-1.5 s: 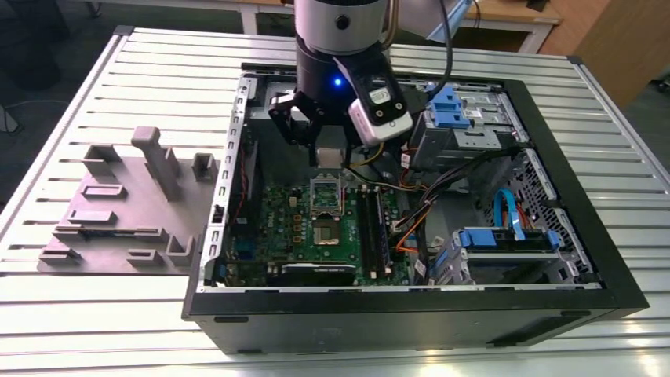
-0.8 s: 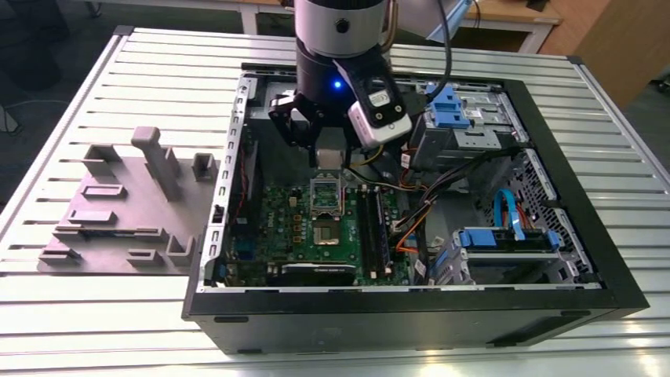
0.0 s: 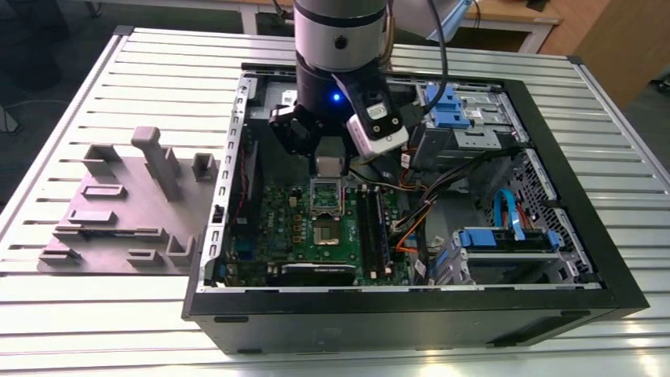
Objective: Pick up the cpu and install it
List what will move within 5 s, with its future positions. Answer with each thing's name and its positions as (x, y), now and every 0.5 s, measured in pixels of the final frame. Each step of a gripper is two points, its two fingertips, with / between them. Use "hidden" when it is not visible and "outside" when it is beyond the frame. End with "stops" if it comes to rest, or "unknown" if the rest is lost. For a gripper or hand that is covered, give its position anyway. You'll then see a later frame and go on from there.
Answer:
silver square CPU: (329, 167) (329, 168) (330, 170) (331, 170) (331, 169) (331, 169) (331, 169) (331, 172) (331, 176) (330, 181) (329, 186)
gripper: (346, 173)/(318, 174) (346, 176)/(318, 177) (347, 177)/(320, 178) (348, 177)/(320, 178) (348, 176)/(320, 176) (348, 176)/(320, 176) (348, 176)/(320, 176) (348, 179)/(320, 179) (348, 184)/(320, 184) (348, 188)/(320, 188) (348, 193)/(320, 194)

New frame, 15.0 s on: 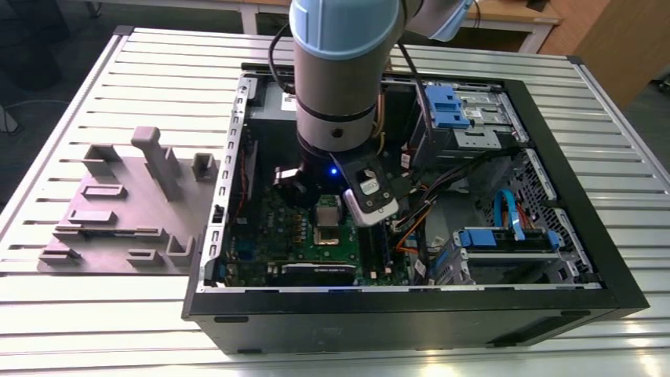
silver square CPU: (327, 216) (327, 216) (327, 217) (327, 219) (327, 222) (327, 225) (327, 227) stops
gripper: (345, 223)/(319, 223) (345, 223)/(319, 223) (345, 223)/(319, 223) (345, 224)/(319, 225) (344, 228)/(319, 228) (344, 231)/(318, 232) (344, 234)/(318, 234) stops

